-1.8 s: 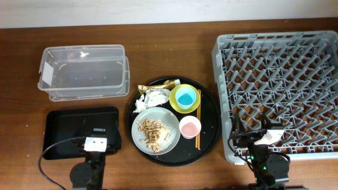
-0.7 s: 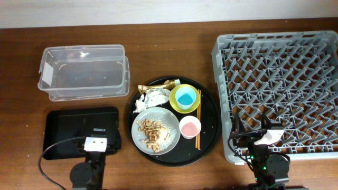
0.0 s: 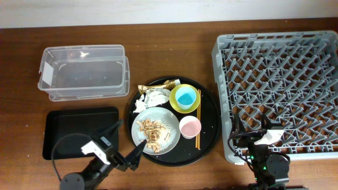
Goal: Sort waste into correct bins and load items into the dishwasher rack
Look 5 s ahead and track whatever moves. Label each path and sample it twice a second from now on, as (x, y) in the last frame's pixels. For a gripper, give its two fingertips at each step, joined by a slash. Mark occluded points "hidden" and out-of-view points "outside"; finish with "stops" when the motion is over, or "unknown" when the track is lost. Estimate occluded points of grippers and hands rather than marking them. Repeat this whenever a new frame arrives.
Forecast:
large crumpled white napkin: (156, 98) (156, 98) (156, 98) (156, 98) (156, 98) (156, 98) (156, 98) (156, 98) (157, 97) (159, 95) (153, 87)
robot's left gripper: (123, 120)/(145, 139) (120, 111)/(143, 126) (120, 122)/(145, 130) (127, 116)/(152, 124) (151, 113)/(175, 119) (136, 97)/(162, 102) (135, 89)/(161, 93) (147, 93)/(159, 94) (149, 97)/(157, 98) (154, 106)/(154, 106) (150, 93)/(150, 93)

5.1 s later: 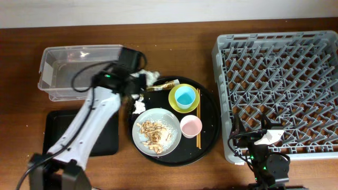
large crumpled white napkin: (146, 79) (89, 77) hidden hidden (82, 83) stops
robot's left gripper: (140, 86)/(140, 86) (65, 65)/(89, 55) (106, 80)/(130, 73) (139, 104)/(166, 104) (148, 111)/(173, 113) (148, 117)/(169, 119) (134, 109)/(153, 106) (131, 105)/(147, 100) (135, 106)/(144, 103) (139, 106)/(141, 105) (130, 91)/(130, 91)

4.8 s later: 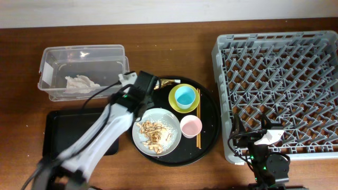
gold foil wrapper: (160, 83) (158, 82) (158, 82) (158, 82) (158, 82) (158, 82) (158, 82) (160, 81) (163, 80) (152, 76) (111, 68)
robot's left gripper: (136, 100)/(136, 100) (96, 67)/(96, 67) (91, 59)/(116, 49) (139, 59)/(162, 59) (145, 85)/(161, 68) (135, 86)/(154, 73) (137, 86)/(154, 72) (141, 83)/(150, 76) (146, 80)/(146, 80) (145, 72)/(145, 72) (109, 55)/(109, 55)

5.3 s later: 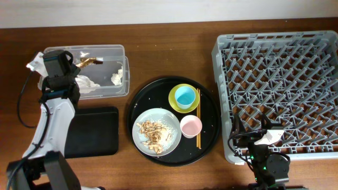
gold foil wrapper: (83, 63) (75, 69) stops
pink cup: (191, 127) (191, 127) (191, 127) (191, 127) (191, 127) (191, 127) (191, 127) (191, 127) (206, 111) (223, 94) (239, 79)
robot's left gripper: (60, 68)/(60, 68) (50, 79)/(67, 57) (79, 121)/(97, 99) (70, 126)/(89, 103) stops
robot's right gripper: (236, 114)/(261, 115) (236, 114)/(261, 115) (236, 114)/(261, 115) (236, 114)/(261, 115) (218, 125)/(229, 118) (218, 105)/(238, 101) (171, 131)/(195, 121) (169, 135)/(184, 129) (177, 134)/(179, 133) (198, 107)/(198, 107) (269, 60)/(269, 60)

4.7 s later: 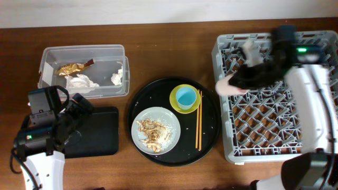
pink cup: (230, 86) (247, 72) (259, 66) (263, 75) (266, 87) stops
light blue cup: (185, 98) (185, 98) (185, 98) (185, 98) (185, 98) (185, 98) (185, 98) (204, 93) (249, 83) (295, 72) (295, 82)
robot's right gripper: (230, 82)/(230, 82) (267, 58)/(267, 58) (262, 67)/(262, 67) (271, 75)/(271, 75) (301, 79)/(303, 81) (185, 84)/(197, 81) (169, 99)/(177, 96) (175, 92)/(175, 92) (276, 44)/(276, 44) (301, 67)/(300, 67) (297, 77)/(297, 77)

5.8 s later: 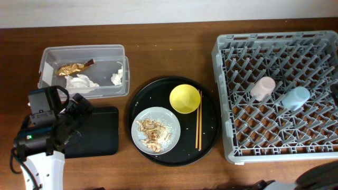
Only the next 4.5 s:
yellow bowl: (184, 99) (184, 99) (184, 99) (184, 99) (184, 99) (184, 99) (228, 77) (272, 56) (292, 45) (283, 47)
robot's right gripper: (332, 86)/(332, 91) (197, 86)/(213, 87) (170, 92)/(183, 91) (164, 95)/(172, 94) (168, 98)/(176, 98) (170, 100)/(174, 100) (176, 79)/(176, 79) (282, 37)/(282, 37) (290, 38)/(290, 38) (284, 41)/(284, 41)

